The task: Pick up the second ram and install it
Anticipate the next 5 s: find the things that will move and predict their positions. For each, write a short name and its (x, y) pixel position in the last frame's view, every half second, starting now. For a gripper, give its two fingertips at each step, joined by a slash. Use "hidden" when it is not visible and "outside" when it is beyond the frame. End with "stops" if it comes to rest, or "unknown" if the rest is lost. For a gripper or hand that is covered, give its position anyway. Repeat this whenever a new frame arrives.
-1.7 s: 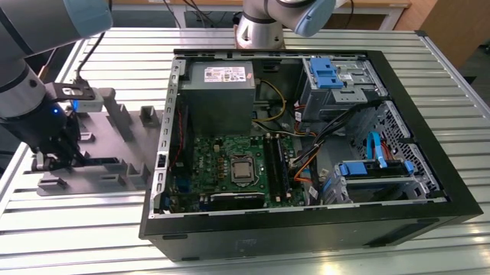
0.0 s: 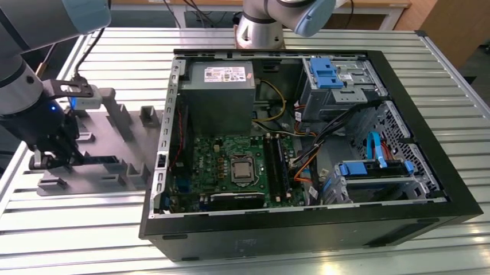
RAM stick: (83, 161) (83, 160) (82, 159) (80, 158) (79, 156) (77, 155) (76, 154) (75, 152) (74, 151) (71, 148) (69, 145)
gripper: (80, 163)/(80, 165) (80, 162)/(79, 164) (79, 161)/(78, 163) (77, 160)/(77, 162) (76, 158)/(75, 160) (75, 157)/(74, 159) (74, 156)/(73, 158) (73, 155)/(72, 157) (71, 153)/(70, 155) (69, 151)/(68, 153) (66, 148)/(66, 150)

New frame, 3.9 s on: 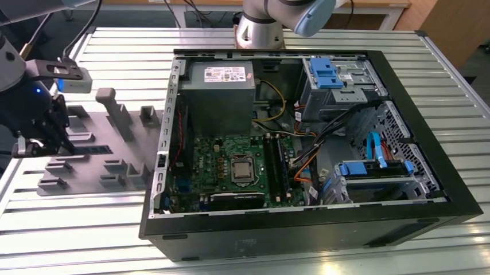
RAM stick: (74, 151) (72, 148) (69, 146) (67, 143) (64, 141) (62, 138) (60, 136) (58, 134) (56, 132) (53, 129) (51, 127)
gripper: (72, 154)/(71, 155) (69, 151)/(69, 153) (67, 149)/(66, 151) (65, 146)/(64, 148) (62, 144)/(61, 146) (60, 142)/(59, 144) (58, 140)/(57, 142) (56, 138)/(55, 140) (54, 136)/(53, 138) (52, 134)/(51, 136) (50, 131)/(49, 133)

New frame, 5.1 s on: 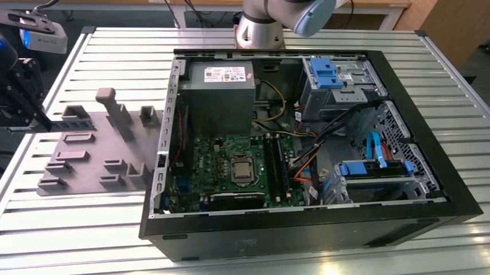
RAM stick: (51, 126) (47, 122) (44, 119) (41, 115) (37, 112) (33, 108) (29, 104) (24, 99) (24, 98) (25, 97) (30, 97)
gripper: (50, 131)/(49, 133) (48, 129)/(47, 131) (43, 124)/(42, 126) (40, 121)/(39, 123) (36, 117)/(35, 120) (33, 113)/(31, 116) (29, 109)/(28, 112) (25, 106)/(24, 108) (24, 104)/(22, 106) (25, 104)/(24, 106) (29, 104)/(28, 106)

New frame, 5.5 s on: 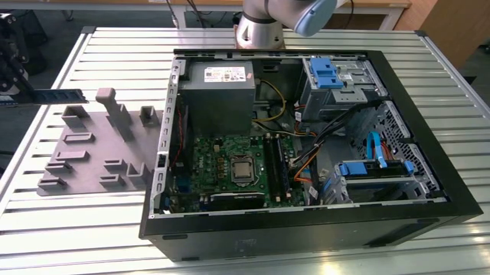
RAM stick: (35, 97) (40, 97) (45, 97) (50, 97) (51, 97) (53, 97) (56, 97) (62, 97) (69, 97) (77, 96) (84, 96)
gripper: (35, 104)/(34, 106) (41, 104)/(40, 106) (46, 104)/(45, 106) (51, 104)/(50, 106) (53, 104)/(51, 106) (53, 104)/(52, 106) (56, 104)/(54, 106) (63, 103)/(62, 106) (71, 103)/(70, 105) (78, 103)/(77, 105) (84, 103)/(83, 105)

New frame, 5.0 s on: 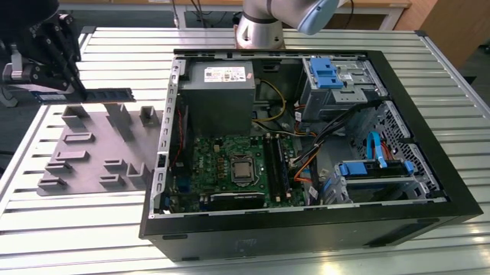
RAM stick: (84, 96) (90, 95) (96, 95) (102, 95) (106, 95) (112, 95) (118, 95) (123, 95) (129, 95) (134, 95) (140, 95)
gripper: (84, 103)/(83, 105) (90, 103)/(89, 105) (95, 103)/(95, 105) (101, 103)/(100, 105) (106, 103)/(105, 105) (111, 103)/(110, 105) (116, 103)/(116, 105) (122, 103)/(121, 105) (128, 103)/(127, 105) (133, 102)/(132, 104) (138, 102)/(138, 104)

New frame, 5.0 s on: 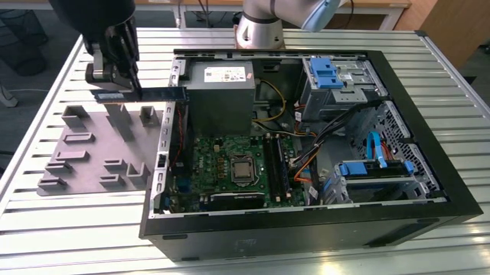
RAM stick: (140, 95) (145, 95) (150, 95) (156, 95) (161, 94) (167, 94) (173, 94) (179, 94) (186, 94) (192, 94) (199, 94)
gripper: (138, 102)/(138, 104) (143, 102)/(143, 104) (148, 102)/(148, 104) (153, 102)/(153, 104) (158, 102)/(158, 104) (164, 102)/(163, 104) (170, 102)/(170, 104) (176, 102)/(176, 104) (182, 102)/(182, 104) (189, 102)/(188, 104) (195, 101)/(195, 104)

